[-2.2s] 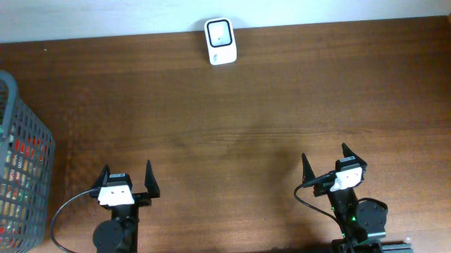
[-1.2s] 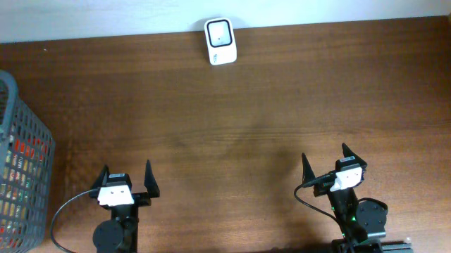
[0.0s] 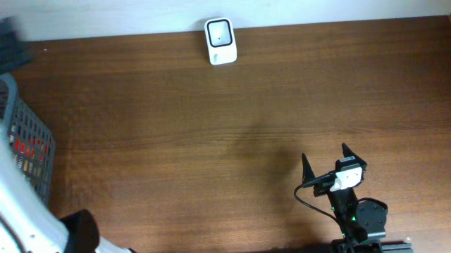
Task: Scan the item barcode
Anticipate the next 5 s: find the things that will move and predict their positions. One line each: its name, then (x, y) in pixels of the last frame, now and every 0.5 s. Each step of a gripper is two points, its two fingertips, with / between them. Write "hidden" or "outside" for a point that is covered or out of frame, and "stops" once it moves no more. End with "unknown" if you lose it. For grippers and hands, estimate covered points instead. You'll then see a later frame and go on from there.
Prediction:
orange spaghetti packet: (18, 186) (18, 186) (18, 186) hidden (171, 100) (237, 141) (240, 143) stops
white tube with gold cap: hidden hidden hidden hidden hidden hidden hidden hidden hidden (166, 86) (192, 114)
left gripper: (13, 20)/(30, 56) outside outside outside (171, 73)/(171, 93) (114, 63)/(124, 89) outside outside outside (173, 96)/(173, 115) (166, 66)/(166, 87)

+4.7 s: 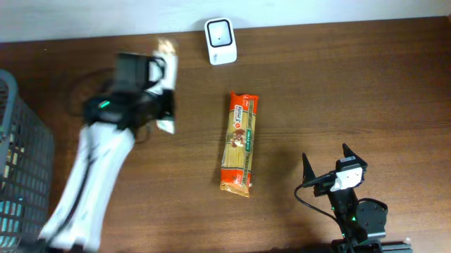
white tube with gold cap: (166, 86) (209, 132) (215, 138) stops
yellow snack bag: hidden hidden hidden hidden hidden (161, 105) (174, 132) (182, 148) stops
small teal tissue pack: hidden hidden hidden (4, 134) (3, 136) (3, 136) (3, 136) (3, 136) hidden hidden (146, 128)
mint green wipes pouch: (10, 221) (10, 221) hidden hidden (20, 219) (20, 219) (20, 219) (20, 219) hidden hidden (20, 219)
left gripper: (173, 96)/(173, 115) (161, 46)/(162, 68) outside outside outside (170, 96)/(170, 118) outside outside outside outside (152, 95)/(156, 118)

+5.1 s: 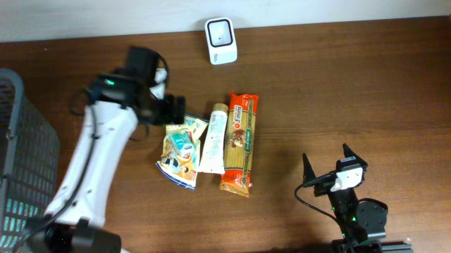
orange spaghetti packet: (240, 143) (240, 143) (240, 143) (240, 143) (240, 143) (240, 143) (240, 143) (240, 144) (242, 145) (245, 146) (292, 139)
mint green wipes pouch: (20, 219) (20, 219) (20, 219) (27, 207) (64, 148) (131, 111) (192, 135) (205, 146) (203, 146) (201, 146) (205, 146)
left gripper: (184, 100)/(183, 122) outside outside outside outside (139, 73)/(138, 94) (158, 74)/(158, 97) (122, 62)/(125, 87) (133, 77)/(135, 100) (144, 91)/(144, 112) (144, 91)/(144, 112)
right gripper: (304, 153)/(344, 143) (304, 153)/(344, 143) (304, 153)/(344, 143) (304, 153)/(344, 143) (304, 153)/(344, 143) (304, 153)/(344, 143) (301, 158)/(319, 139) (294, 162)/(287, 134) (271, 154)/(266, 138) (248, 146)/(245, 141) (270, 147)/(284, 141)

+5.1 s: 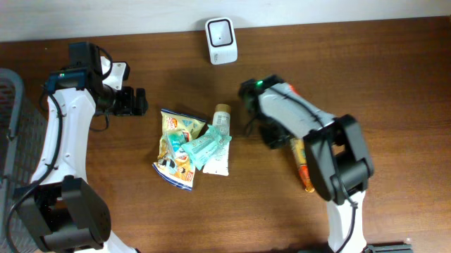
orange spaghetti packet: (299, 138) (283, 146) (281, 146) (272, 137) (258, 57) (273, 61) (301, 97) (325, 127) stops
mint green wipes pouch: (206, 146) (206, 146) (206, 146) (206, 146) (206, 146) (206, 146) (206, 146) (206, 146) (206, 146) (231, 189) (232, 190)
right gripper: (273, 148)/(289, 141) (254, 134)/(249, 124) (287, 141)/(282, 137) (276, 134)/(271, 130) (259, 65)/(254, 58) (263, 64)/(259, 57) (294, 93)/(289, 88) (306, 119)/(300, 115) (195, 134)/(187, 127) (213, 183)/(231, 175) (223, 200)/(241, 190)

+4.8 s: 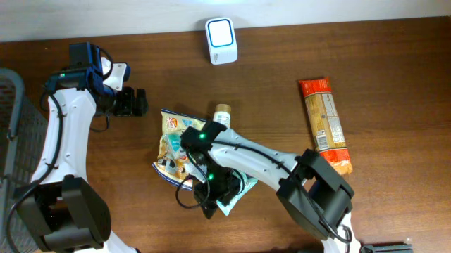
mint green wipes pouch: (233, 191) (230, 187) (248, 164) (264, 147) (269, 150) (267, 144) (251, 109) (231, 41) (225, 13) (237, 31) (299, 134)
right gripper: (209, 217)/(227, 202) (249, 167)/(268, 165) (262, 142)/(266, 138) (270, 130)/(268, 124) (263, 158)/(281, 155) (275, 136)/(268, 134) (266, 107)/(262, 104) (236, 43)/(240, 40) (226, 17)/(233, 12) (244, 34)/(253, 30) (294, 135)/(301, 133)

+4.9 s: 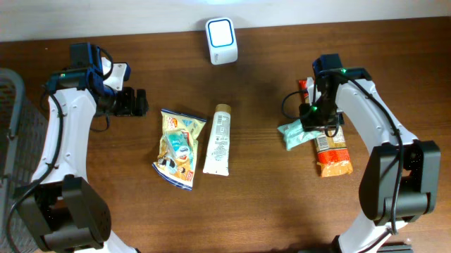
white tube with gold cap: (218, 141) (218, 141) (218, 137) (228, 109) (233, 48) (234, 32) (263, 116) (281, 166) (283, 174) stops
small teal tissue pack: (178, 145) (178, 145) (178, 145) (178, 145) (178, 145) (178, 145) (178, 145) (178, 145) hidden (192, 129) (210, 140)
right gripper: (308, 131)/(317, 130) (240, 150)/(237, 146) (224, 147)/(218, 143) (235, 122)/(229, 117) (237, 57)/(242, 55) (238, 40)/(245, 39) (264, 106)/(259, 102) (225, 126)/(218, 116) (180, 158)/(185, 148) (190, 152)/(189, 142) (222, 144)/(216, 138)

